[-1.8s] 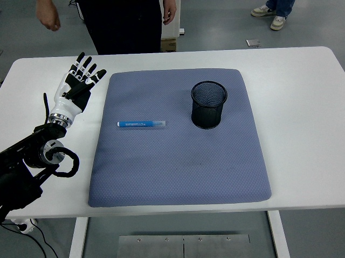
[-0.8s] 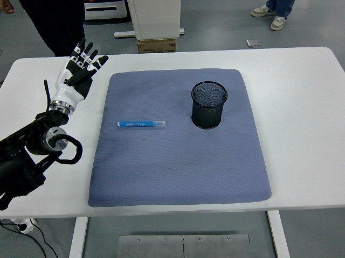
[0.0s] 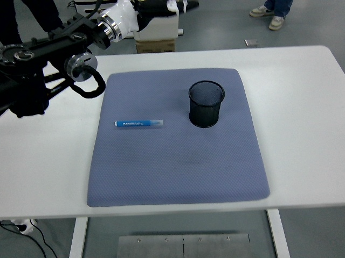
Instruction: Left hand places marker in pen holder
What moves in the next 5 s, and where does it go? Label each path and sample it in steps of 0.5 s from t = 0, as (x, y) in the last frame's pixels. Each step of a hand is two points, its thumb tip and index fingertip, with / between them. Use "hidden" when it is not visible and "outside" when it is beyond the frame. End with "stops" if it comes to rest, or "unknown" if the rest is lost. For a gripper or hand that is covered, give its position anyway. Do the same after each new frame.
black and white robot hand: (187, 6)/(198, 4) (143, 119)/(162, 89) (136, 134)/(157, 98) (135, 135)/(158, 101) (135, 137)/(159, 106) (140, 134)/(160, 113) (145, 130)/(159, 122) (147, 130)/(158, 125) (148, 133)/(159, 128) stops

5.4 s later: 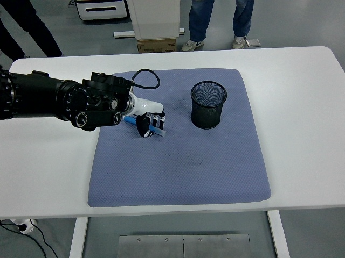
blue marker with clear cap: (144, 126) (144, 126) (143, 126) (142, 122) (140, 118) (138, 121) (137, 124) (136, 127) (136, 128) (136, 124) (148, 106)
black and white robot hand: (152, 134)/(161, 129) (152, 135)/(161, 130) (151, 134)/(160, 129) (152, 126)/(159, 124) (154, 119)/(160, 121) (154, 125)/(160, 127) (147, 128)/(155, 127) (139, 131)/(149, 127) (139, 131)/(148, 128) (139, 128)/(148, 125) (151, 111)/(161, 107)

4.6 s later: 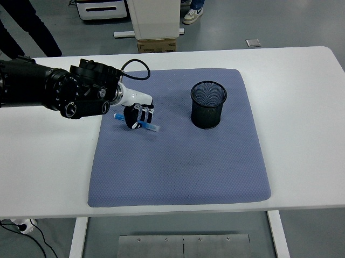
blue marker with clear cap: (137, 123) (151, 103) (176, 85) (207, 80) (223, 82) (227, 80) (211, 103) (207, 108) stops
black and white robot hand: (140, 126)/(149, 123) (154, 107)/(164, 103) (179, 89)/(189, 84) (209, 83)/(220, 75) (224, 85)/(234, 75) (229, 81)/(237, 70) (230, 80)/(238, 58) (214, 48)/(206, 10) (146, 58)/(125, 18) (118, 56)/(87, 29) (102, 69)/(77, 49)

